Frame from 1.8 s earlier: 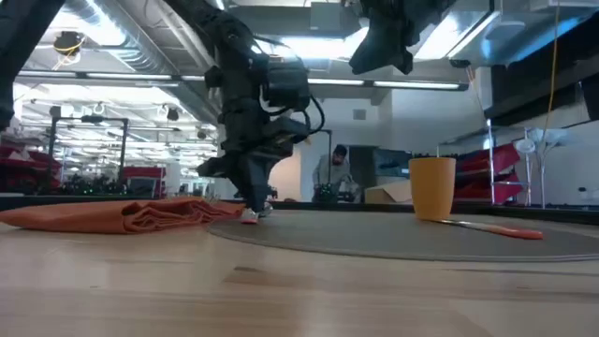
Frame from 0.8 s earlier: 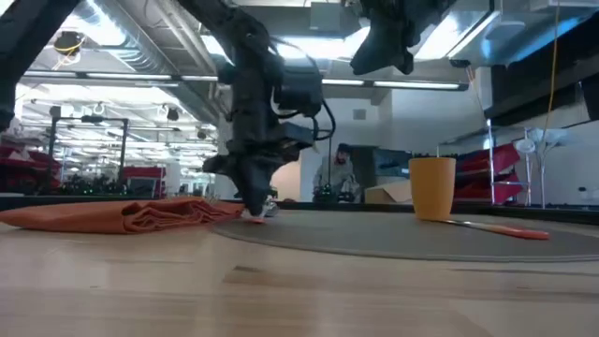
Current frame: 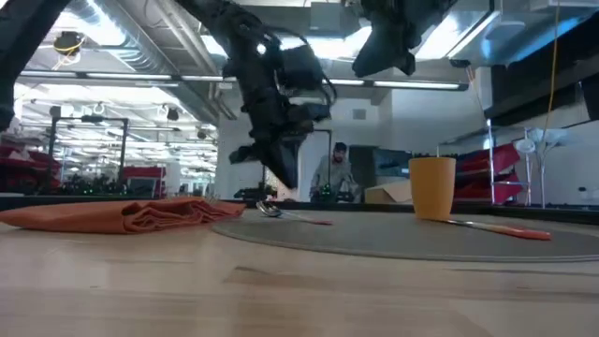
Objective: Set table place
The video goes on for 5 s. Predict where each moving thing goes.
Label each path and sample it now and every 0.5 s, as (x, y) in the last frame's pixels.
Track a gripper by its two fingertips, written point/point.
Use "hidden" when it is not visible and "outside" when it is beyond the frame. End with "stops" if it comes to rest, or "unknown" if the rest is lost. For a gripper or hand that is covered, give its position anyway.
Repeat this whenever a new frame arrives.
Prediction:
spoon with orange handle: (293, 215) (293, 215) (293, 215) (293, 215) (293, 215) (293, 215) (293, 215) (293, 215) (291, 215) (290, 215) (287, 195)
left gripper: (291, 189)/(296, 187) (272, 126)/(276, 124) (257, 83)/(262, 80) (245, 70)/(250, 67) (227, 59)/(232, 56) (204, 80)/(209, 76) (190, 89)/(195, 86) (183, 99)/(188, 95) stops
right gripper: (353, 68)/(358, 78) (339, 64)/(343, 72) (327, 63)/(332, 70) (320, 79)/(325, 86) (313, 111)/(320, 119) (294, 146)/(301, 153) (280, 180)/(298, 188) (282, 204)/(299, 209) (280, 214)/(297, 215) (279, 217)/(290, 218) (277, 196)/(282, 198)

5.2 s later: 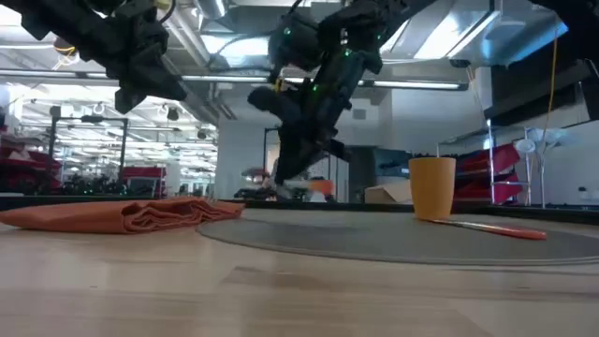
spoon with orange handle: (285, 182) (334, 146) (412, 138) (482, 177) (507, 208) (515, 220) (520, 225) (518, 225) (515, 224) stops
right gripper: (275, 182)/(280, 184) (323, 147)/(328, 150) (399, 139)/(405, 142) (465, 178)/(471, 181) (488, 207)/(495, 210) (496, 217)/(503, 220) (499, 221)/(505, 224) (497, 221)/(503, 224) (494, 220)/(501, 224) stops

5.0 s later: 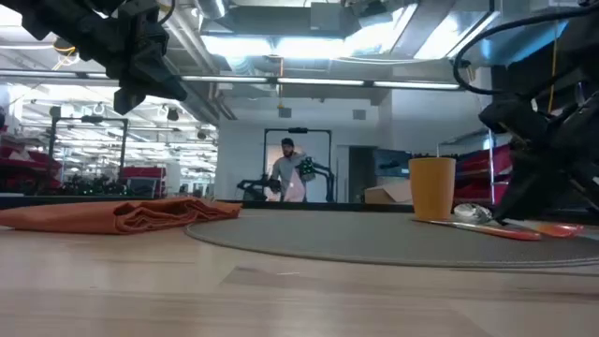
right gripper: (492, 218)/(501, 223) (487, 216)/(500, 222) (481, 213)/(500, 221) (480, 211)/(503, 221) (487, 216)/(511, 226) (487, 215)/(507, 223) (484, 212)/(496, 217) (483, 210)/(489, 213) stops

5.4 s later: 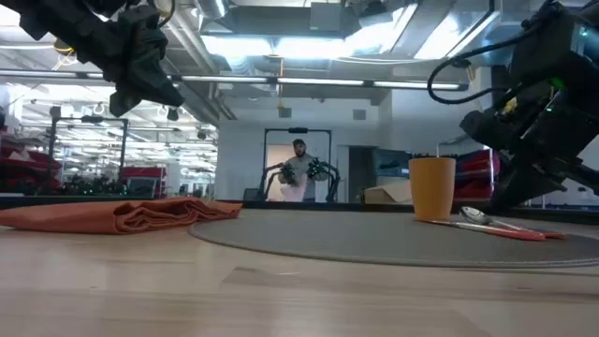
metal fork: (201, 201) (201, 201) (201, 201) (201, 201) (201, 201) (200, 201) (199, 201) (188, 201) stops
left gripper: (179, 107)/(183, 102) (179, 107)/(183, 102) (175, 111)/(180, 107) (174, 112)/(179, 108) (165, 120)/(169, 116) (158, 160)/(163, 157) (151, 200)/(157, 198) (137, 207)/(144, 205) (152, 195)/(158, 192) (197, 157)/(202, 154) (197, 178)/(203, 175)
right gripper: (487, 210)/(492, 213) (483, 208)/(489, 211) (480, 211)/(486, 213) (475, 212)/(481, 214) (456, 184)/(461, 187) (426, 133)/(432, 137) (397, 81)/(402, 87) (393, 73)/(398, 79) (392, 73)/(396, 78) (384, 72)/(389, 78) (372, 74)/(377, 80)

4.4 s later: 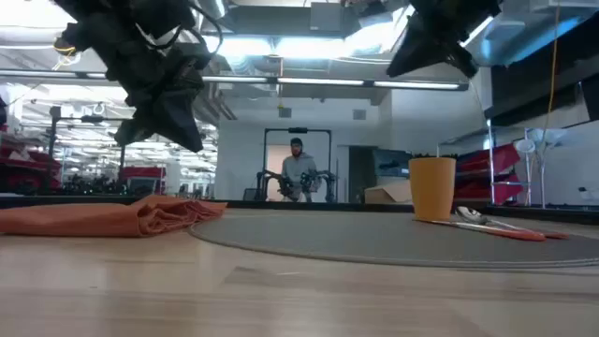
left gripper: (197, 153)/(202, 150) (197, 173)/(203, 171) (197, 194)/(203, 192) (201, 195)/(207, 194) (168, 183)/(175, 182) (141, 139)/(149, 138) (16, 78)/(26, 77) (0, 89)/(0, 51) (0, 140)/(0, 84) (0, 169)/(0, 113) (0, 193)/(0, 140)
right gripper: (387, 72)/(391, 78) (374, 73)/(379, 79) (362, 75)/(367, 81) (359, 75)/(365, 81) (359, 76)/(365, 82) (360, 71)/(366, 78) (361, 67)/(367, 74) stops

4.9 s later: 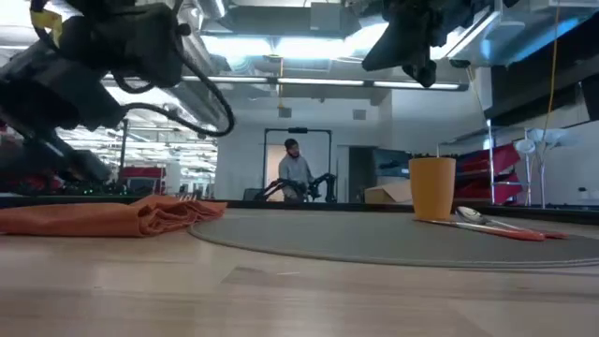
blue speckled plate: hidden hidden hidden hidden hidden (133, 47) (236, 107) (321, 157) (345, 180) (346, 188) (346, 195)
left gripper: (0, 192)/(0, 136) (0, 198)/(0, 159) (0, 198)/(0, 177) (0, 154)/(0, 145) (0, 82)/(0, 72) (70, 68)/(70, 57) (194, 115)/(197, 106) (257, 154)/(263, 147) (277, 169)/(283, 162) (274, 177)/(280, 168) (277, 181)/(283, 172)

